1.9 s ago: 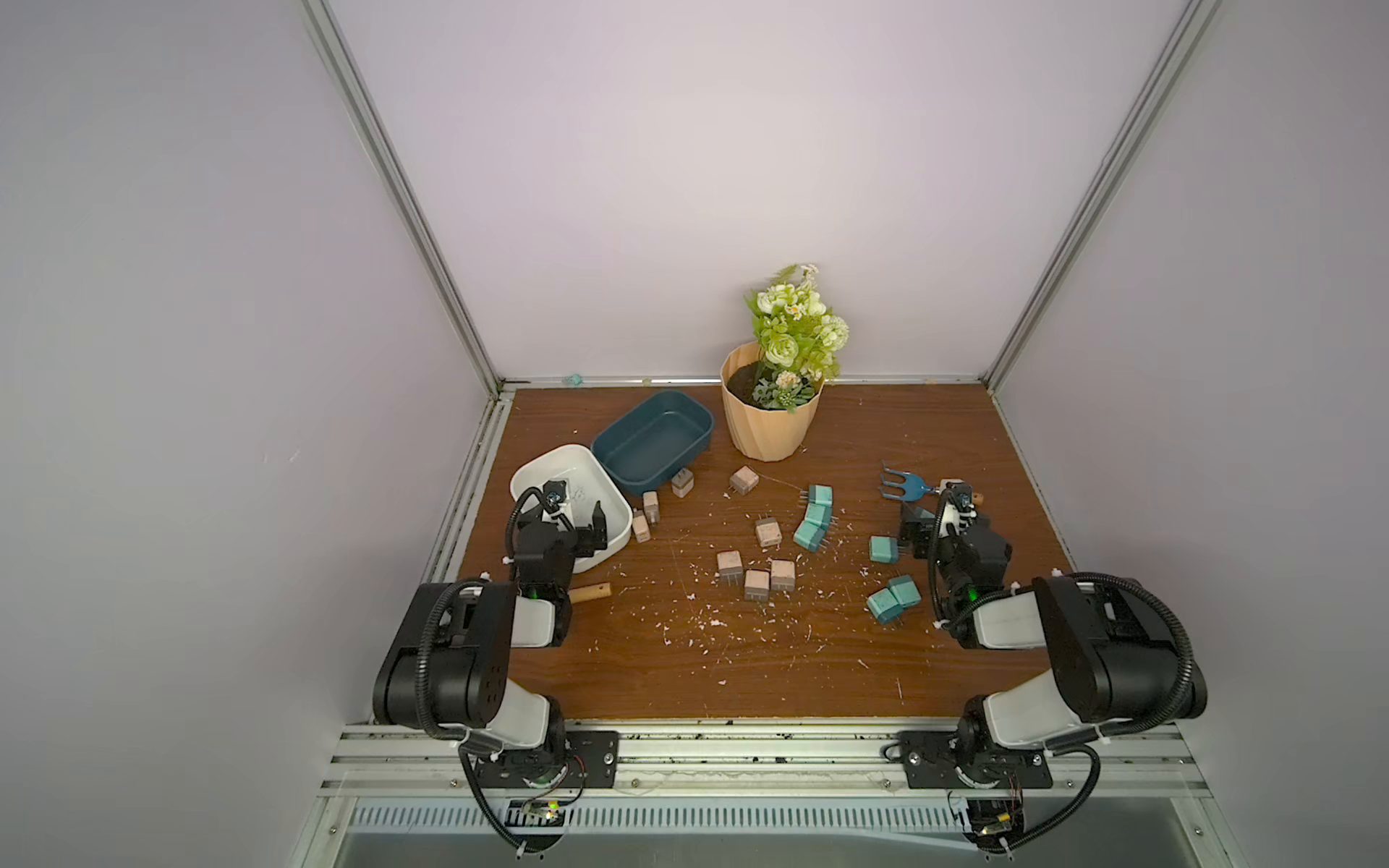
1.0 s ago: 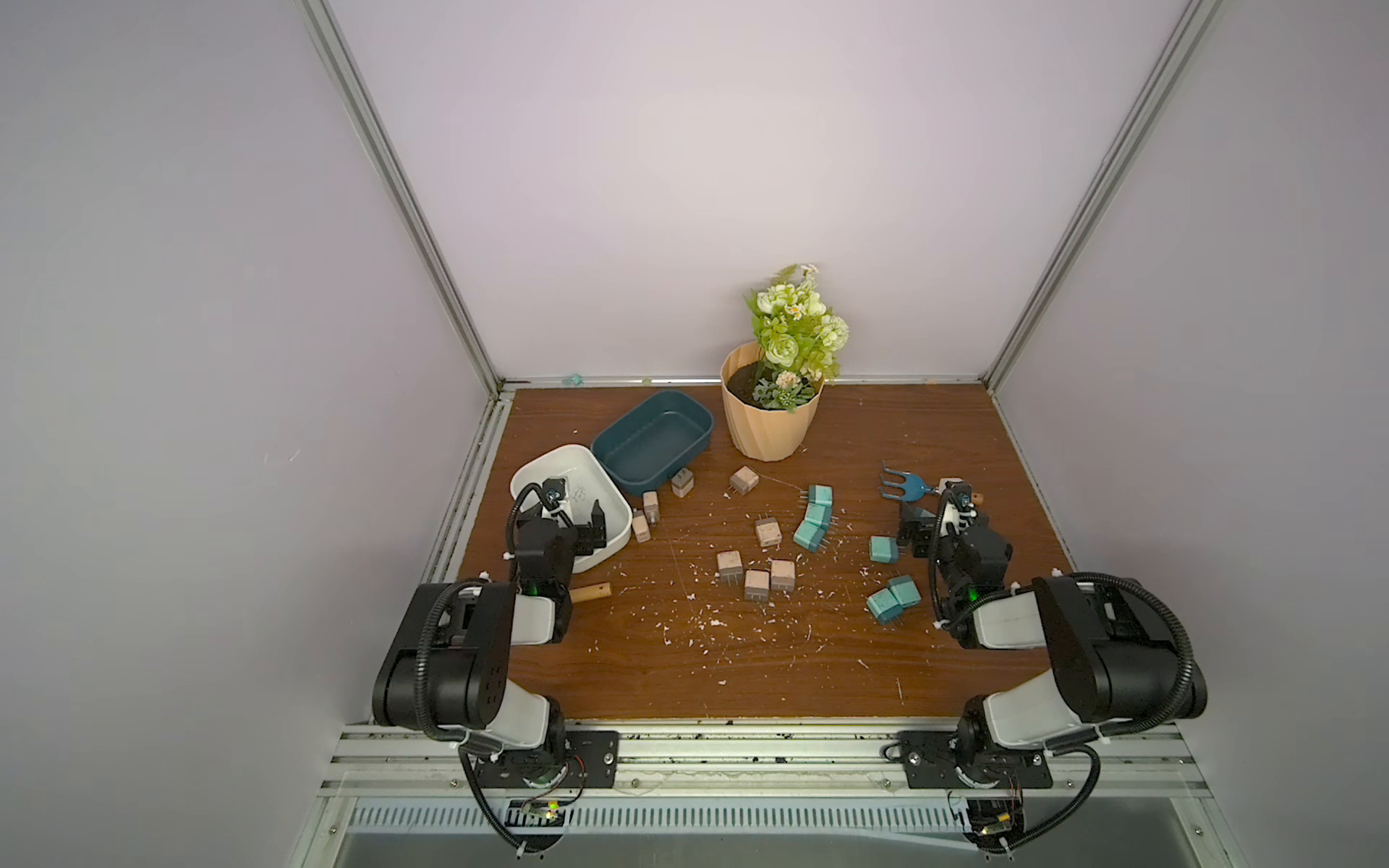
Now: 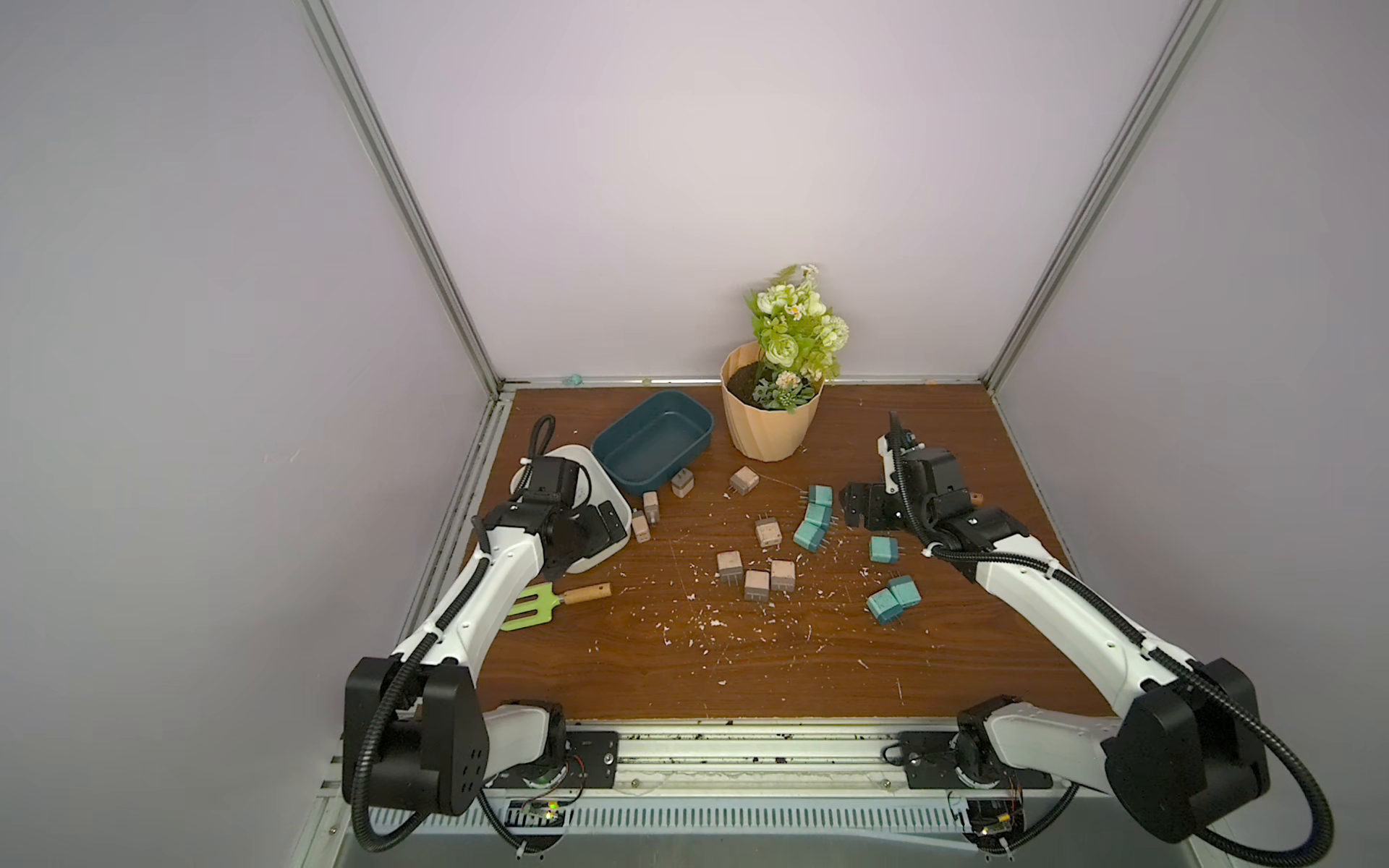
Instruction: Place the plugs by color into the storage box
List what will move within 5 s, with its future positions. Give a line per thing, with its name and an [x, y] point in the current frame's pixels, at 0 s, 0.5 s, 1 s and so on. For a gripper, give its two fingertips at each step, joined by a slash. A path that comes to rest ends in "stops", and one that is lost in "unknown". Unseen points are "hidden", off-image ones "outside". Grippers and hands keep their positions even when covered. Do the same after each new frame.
white storage box: [571, 508] [571, 508] [568, 509] [561, 511] [554, 514] [555, 511] [557, 516] [591, 522] [595, 535] [593, 523] [574, 529]
left gripper: [579, 549]/[621, 527] [568, 576]/[615, 532] [555, 581]/[602, 532] [539, 562]/[580, 529] [523, 543]/[559, 526] [526, 587]/[574, 547] [533, 598]/[582, 556] [536, 596]/[581, 561] [533, 608]/[576, 571] [518, 589]/[562, 547] [504, 598]/[552, 551]
right gripper: [846, 521]/[849, 488] [814, 545]/[810, 511] [791, 558]/[784, 524] [779, 560]/[772, 525] [768, 562]/[759, 527] [761, 564]/[751, 530] [757, 566]/[746, 533] [742, 566]/[731, 533] [684, 559]/[664, 528] [685, 573]/[668, 540] [708, 573]/[692, 542]

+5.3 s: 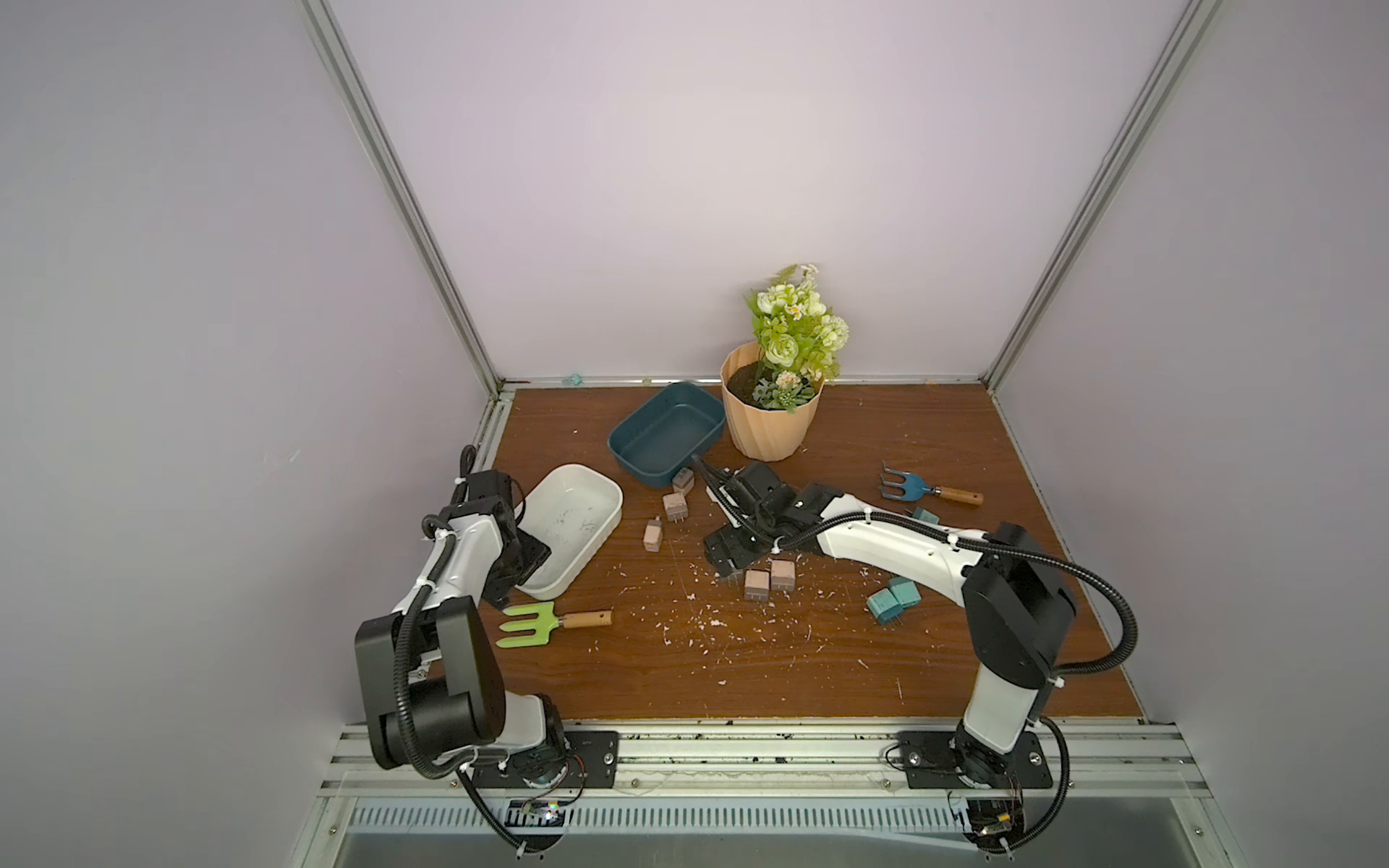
pink plug: [651, 536] [651, 536] [651, 536] [650, 535] [646, 531] [582, 505] [567, 520] [560, 532] [560, 532] hidden hidden
left gripper: [497, 603]/[547, 553] [579, 516]/[640, 497] [615, 528]/[678, 523] [627, 529]/[673, 526] [633, 526]/[661, 524] [567, 503]/[595, 494] [547, 501]/[588, 489] [558, 496]/[612, 482] [632, 492]/[694, 483] [648, 505]/[701, 499] [655, 506]/[687, 501]
right gripper: [721, 573]/[705, 542] [755, 564]/[742, 532] [773, 578]/[762, 542] [777, 582]/[766, 545] [777, 582]/[766, 545] [777, 582]/[766, 545] [777, 580]/[766, 543] [777, 579]/[766, 542] [780, 584]/[770, 546] stops

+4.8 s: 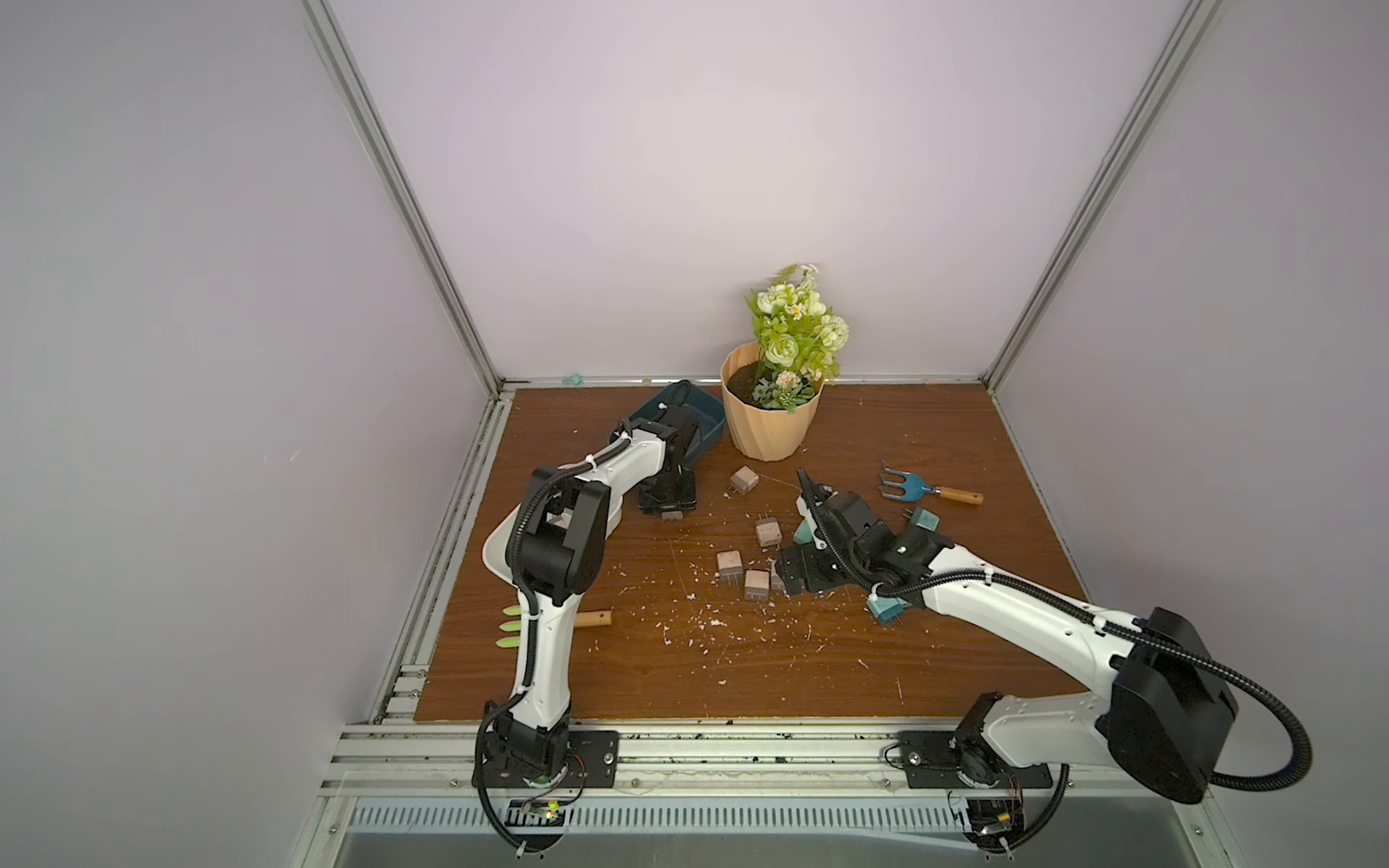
pink plug: [673, 508] [671, 499] [663, 508] [660, 512] [660, 512] [662, 516] [664, 521] [644, 503] [616, 483] [603, 502] [590, 521]
left gripper: [655, 510]/[688, 506] [655, 499]/[686, 495] [592, 496]/[622, 487] [602, 510]/[652, 494] [636, 508]/[697, 490] [640, 510]/[692, 503] [649, 516]/[679, 514] [629, 499]/[658, 495] [599, 481]/[630, 474] [584, 501]/[620, 492] [569, 521]/[610, 510]

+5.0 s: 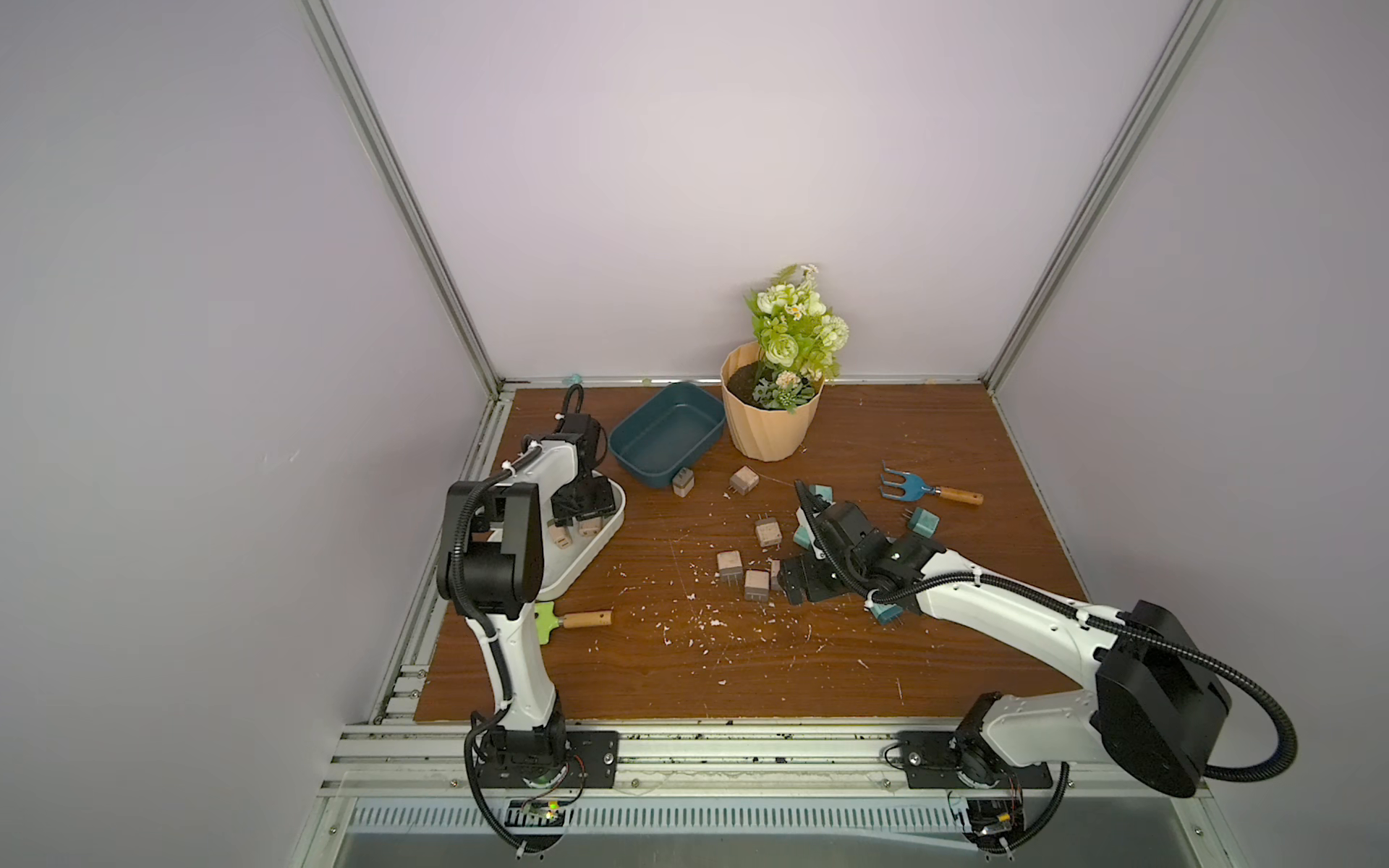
left gripper: [569, 521]/[610, 510] [626, 480]/[676, 473] [649, 488]/[714, 480] [653, 488]/[718, 480] [664, 486]/[701, 482] [666, 488]/[696, 485] [663, 489]/[691, 487] [655, 492]/[683, 490] [599, 500]/[628, 494] [539, 526]/[567, 516] [524, 539]/[552, 528]

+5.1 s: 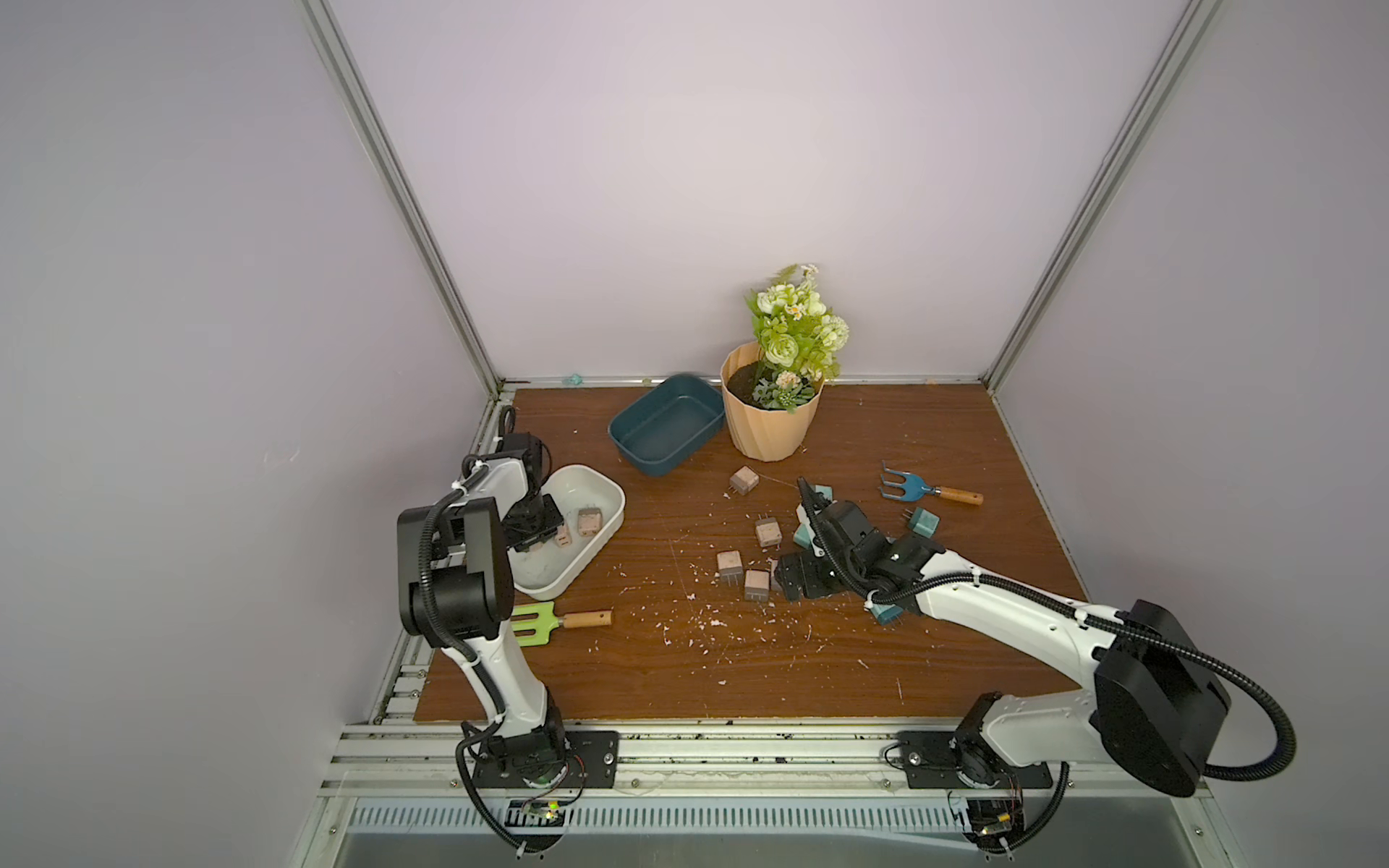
pink plug: [729, 566] [729, 566] [729, 566] [729, 566] [727, 569] [723, 575] [664, 529] [569, 527] [551, 560] stops
left gripper: [523, 540]/[551, 529] [558, 544]/[604, 531] [631, 548]/[690, 537] [693, 552]/[761, 544] [702, 559]/[755, 553] [708, 566]/[738, 564] [649, 525]/[679, 518] [554, 523]/[583, 514] [536, 553]/[567, 544] [528, 553]/[575, 535] [569, 519]/[625, 500]
right gripper: [788, 599]/[777, 560] [790, 599]/[779, 560] [793, 600]/[784, 561] [801, 605]/[792, 566] [813, 613]/[805, 574] [816, 612]/[807, 573] [814, 612]/[805, 573] [814, 614]/[805, 575] [812, 612]/[803, 572] [809, 606]/[800, 566] [799, 595]/[790, 554]

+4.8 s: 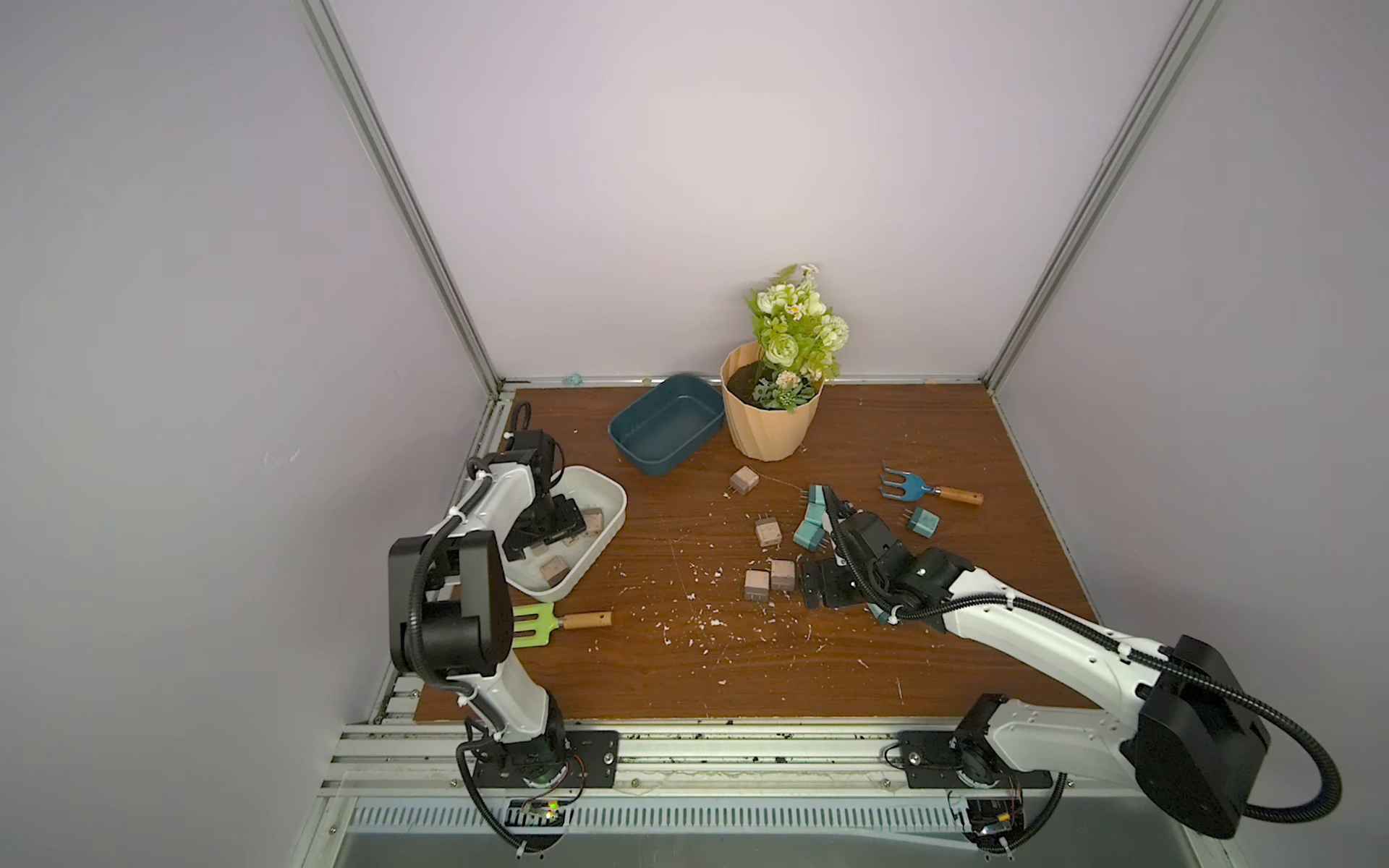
pink plug: [744, 480] [744, 480] [744, 480] hidden hidden hidden hidden hidden hidden [565, 506] [568, 507]
left gripper: [523, 553]/[579, 529] [638, 469]/[694, 456] [710, 480]/[766, 482] [727, 484]/[764, 488] [719, 493]/[750, 498] [707, 499]/[736, 503] [654, 497]/[684, 497] [569, 505]/[598, 499] [540, 515]/[570, 506] [548, 506]/[579, 497] [546, 506]/[589, 493]
right gripper: [807, 603]/[799, 562] [786, 582]/[777, 542] [781, 562]/[777, 523] [799, 575]/[796, 534] [799, 575]/[796, 534] [797, 576]/[794, 536] [790, 577]/[785, 538] stops

